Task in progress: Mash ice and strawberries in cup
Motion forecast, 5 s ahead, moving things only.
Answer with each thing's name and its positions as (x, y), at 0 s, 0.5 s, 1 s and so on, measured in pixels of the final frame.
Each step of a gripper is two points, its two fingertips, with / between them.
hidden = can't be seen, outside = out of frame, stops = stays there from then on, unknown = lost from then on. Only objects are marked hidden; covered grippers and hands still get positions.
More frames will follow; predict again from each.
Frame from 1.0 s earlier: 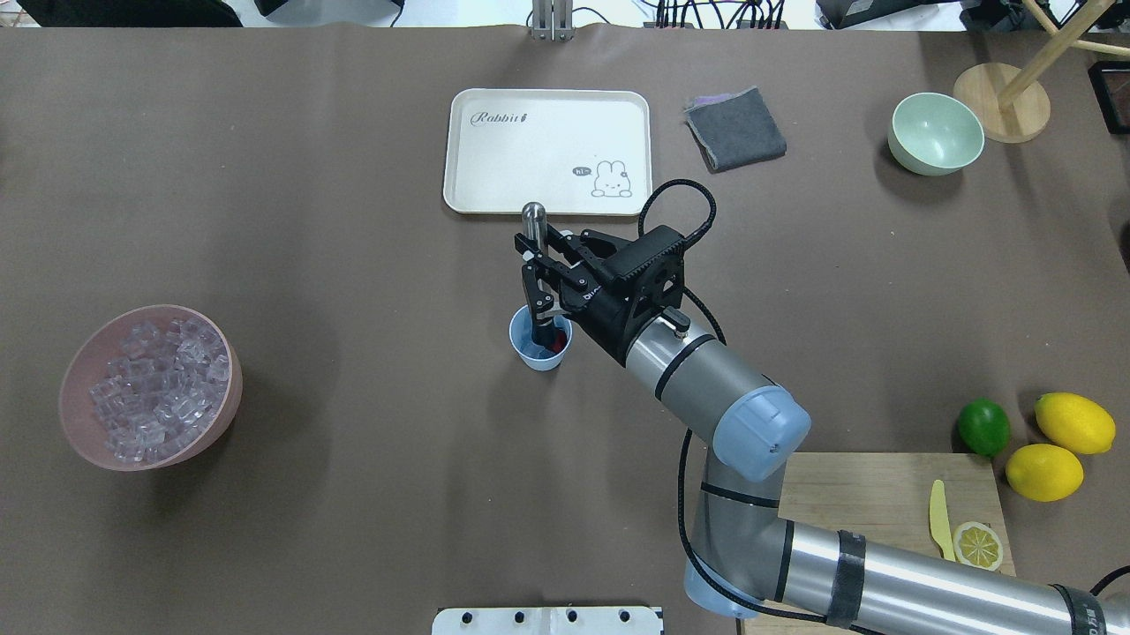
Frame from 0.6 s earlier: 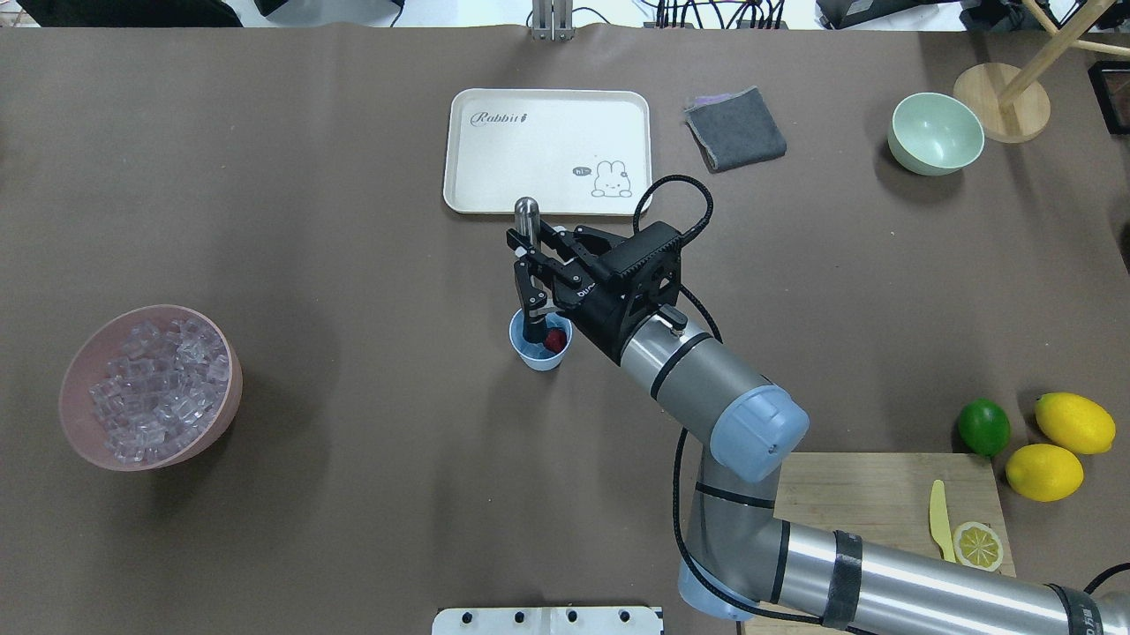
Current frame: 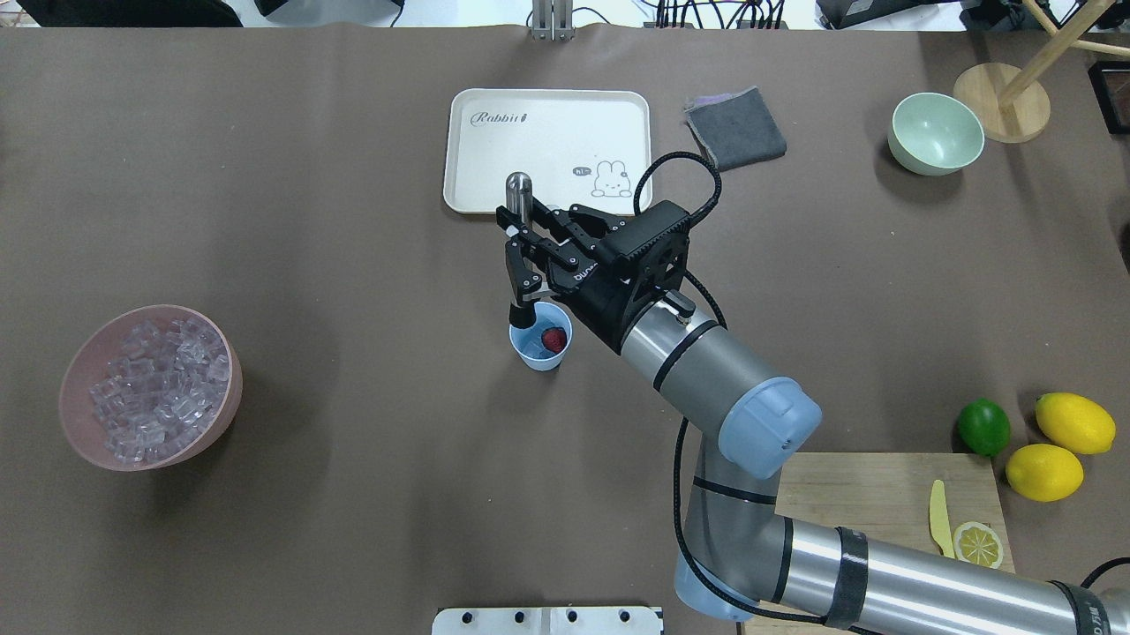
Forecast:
steel muddler with black tip: (521, 250) (527, 255) (533, 260) (536, 268) (530, 268) (525, 235) (548, 179) (655, 162) (775, 184) (842, 215) (909, 247)
robot's right gripper: (496, 209)/(517, 197) (504, 197)/(526, 186) (510, 214)/(531, 203) (511, 230)/(531, 219) (509, 236)/(529, 225) (497, 202)/(518, 191) (512, 125)/(536, 115) (615, 110)/(637, 100) (777, 127)/(796, 120) (899, 149)/(919, 147) (942, 205)/(963, 205)

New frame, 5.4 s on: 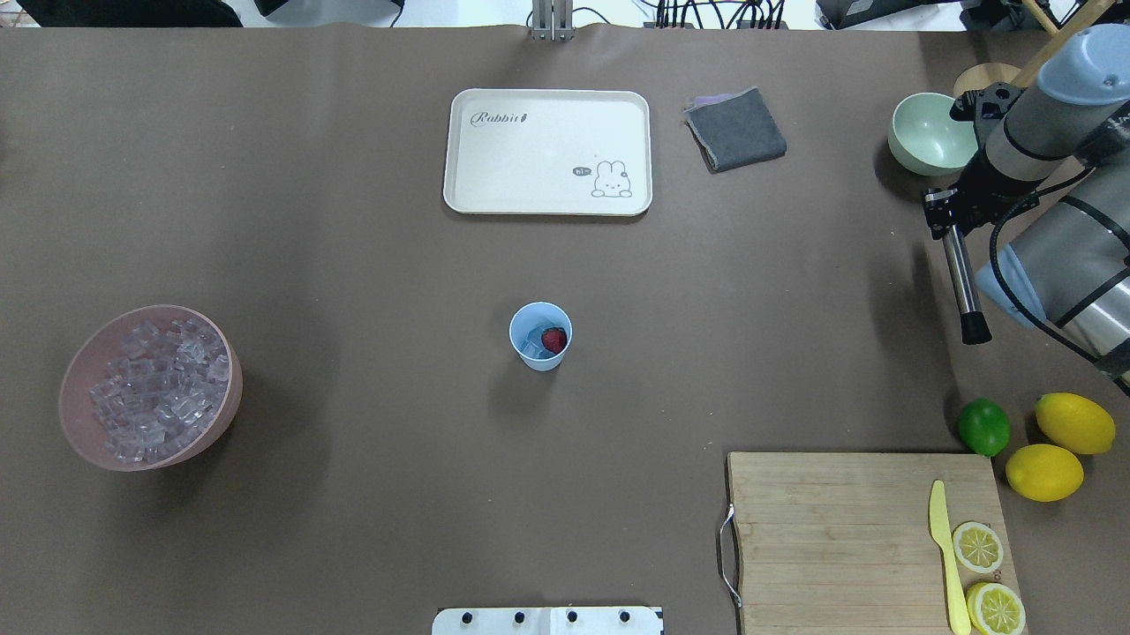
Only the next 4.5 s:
steel muddler with black tip: (960, 272) (953, 279) (946, 287) stops
robot's right gripper: (934, 235)/(954, 234) (922, 250)/(942, 249) (915, 258)/(934, 256) (901, 254)/(951, 250) (931, 213)/(998, 208) (1105, 175)/outside outside outside outside outside

